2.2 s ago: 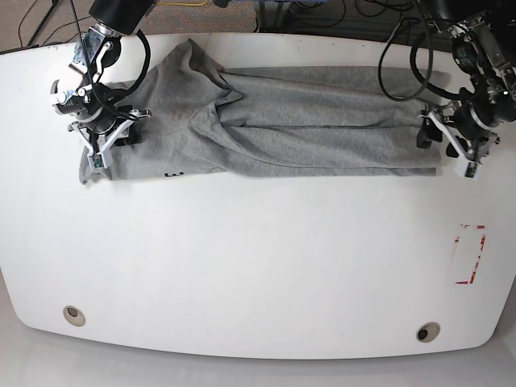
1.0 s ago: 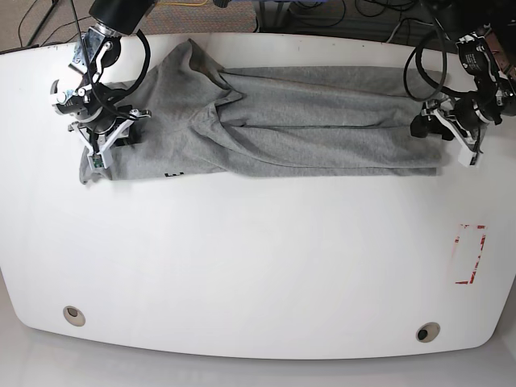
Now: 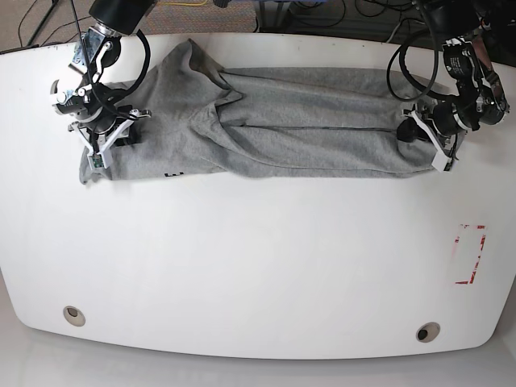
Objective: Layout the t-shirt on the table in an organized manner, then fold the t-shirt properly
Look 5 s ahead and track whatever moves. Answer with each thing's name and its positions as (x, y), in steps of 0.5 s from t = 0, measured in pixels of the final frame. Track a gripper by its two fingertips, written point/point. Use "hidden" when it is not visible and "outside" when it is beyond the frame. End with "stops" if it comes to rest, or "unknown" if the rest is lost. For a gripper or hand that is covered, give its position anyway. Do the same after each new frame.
robot's left gripper: (406, 145)/(401, 143) (400, 155)/(395, 152) (372, 149)/(367, 145) (401, 157)/(396, 154) (453, 151)/(429, 143) (463, 129)/(442, 130) (438, 139)/(419, 138) (427, 136)/(408, 135) (427, 141)/(409, 140) (423, 144)/(411, 144) (420, 151)/(403, 149)

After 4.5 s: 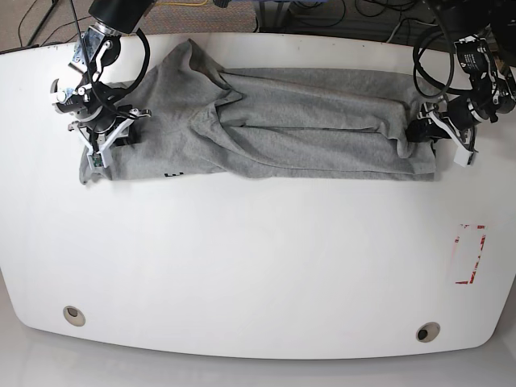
grey t-shirt: (255, 123) (255, 123) (254, 124) (254, 125) (252, 128) (251, 131) (236, 129) (223, 129) (217, 128) stops
robot's left gripper: (423, 144)/(411, 144) (420, 151)/(403, 149) (405, 150)/(403, 149) (408, 154)/(406, 154) (427, 165)/(425, 166) (403, 175)/(401, 174) (361, 162)/(359, 161) (320, 159)/(318, 158) (279, 161)/(277, 159) (268, 163)/(266, 161) (257, 165)/(247, 155)

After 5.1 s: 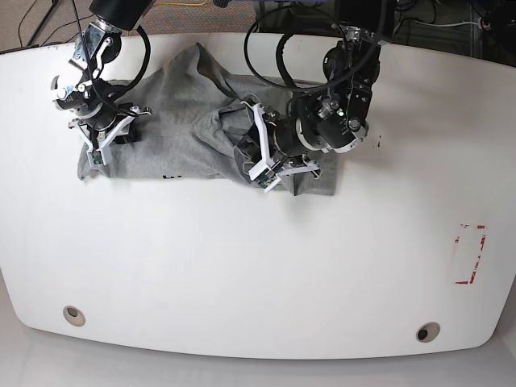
robot's left gripper: (250, 163)/(239, 153) (246, 175)/(236, 161) (317, 169)/(307, 157) (313, 162)/(303, 151) (285, 175)/(276, 163) (261, 205)/(252, 193) (248, 220)/(238, 208) (296, 165)/(292, 160) (320, 157)/(317, 154) (322, 158)/(320, 156) (327, 158)/(325, 156)
robot's right gripper: (133, 136)/(125, 137) (133, 136)/(125, 137) (132, 136)/(125, 137) (133, 136)/(125, 137) (133, 136)/(125, 137) (135, 136)/(127, 137) (135, 136)/(127, 137) (135, 137)/(127, 137) (135, 139)/(127, 139) (127, 135)/(117, 136) (122, 163)/(88, 166)

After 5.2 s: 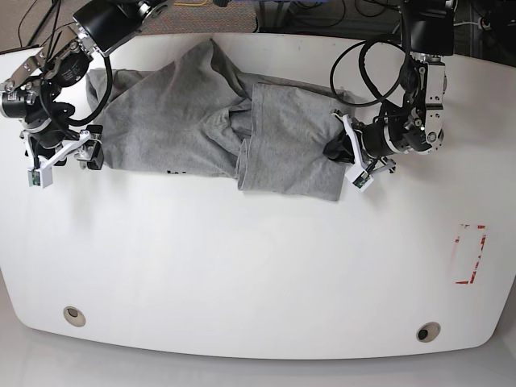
grey t-shirt: (222, 127) (227, 129) (231, 131) (234, 131) (237, 131) (239, 134) (242, 144) (246, 154) stops
robot's left gripper: (332, 159)/(330, 157) (348, 163)/(345, 162) (350, 164)/(348, 162) (350, 164)/(348, 162) (350, 164)/(348, 162) (350, 164)/(348, 162) (333, 167)/(330, 166) (309, 170)/(307, 169) (299, 170)/(297, 169) stops
robot's right gripper: (99, 169)/(67, 165) (98, 151)/(74, 143) (109, 133)/(88, 125) (139, 140)/(118, 133) (150, 142)/(132, 138) (143, 137)/(139, 136) (149, 162)/(144, 163) (204, 186)/(199, 189) (236, 193)/(231, 196) (254, 187)/(238, 199) (284, 175)/(252, 205)

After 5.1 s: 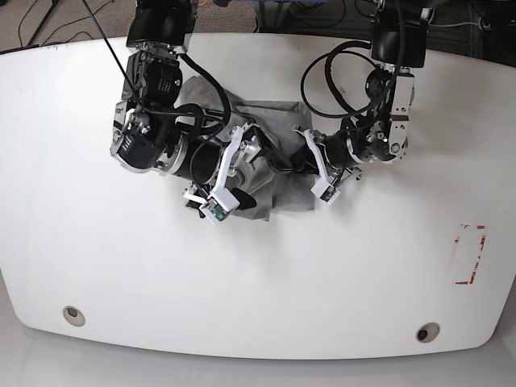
robot's left gripper: (296, 171)/(294, 169) (297, 177)/(291, 174) (296, 194)/(290, 191) (347, 228)/(340, 225) (428, 237)/(421, 236) (430, 216)/(424, 214) (420, 201)/(414, 199) stops
robot's right gripper: (284, 172)/(252, 202) (226, 153)/(193, 175) (234, 130)/(202, 151) (285, 126)/(256, 148) (308, 159)/(280, 183) (244, 163)/(214, 184) (227, 173)/(197, 191) (283, 183)/(255, 200) (314, 198)/(286, 218) (268, 184)/(239, 205) (264, 143)/(237, 164)

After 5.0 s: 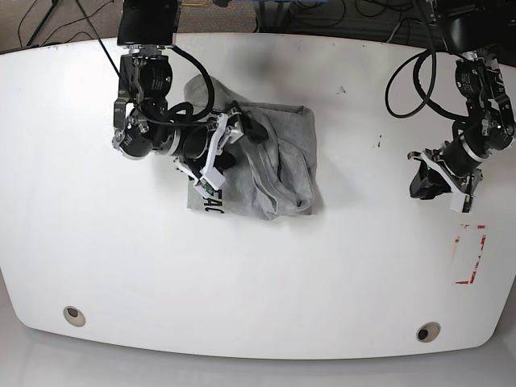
robot's left gripper: (422, 202)/(415, 200) (422, 202)/(415, 200) (422, 201)/(415, 200) (382, 208)/(375, 204) (374, 207)/(367, 203) (388, 204)/(381, 200) (399, 204)/(392, 201) (397, 203)/(390, 199) (339, 203)/(332, 198) (273, 178)/(267, 170) (257, 152)/(253, 144)
robot's right gripper: (264, 143)/(237, 164) (316, 138)/(290, 161) (328, 160)/(302, 184) (271, 180)/(243, 201) (257, 132)/(229, 156) (271, 102)/(245, 127) (306, 113)/(282, 143) (325, 133)/(301, 163) (244, 168)/(216, 193) (190, 208)/(184, 212) (217, 210)/(211, 214)

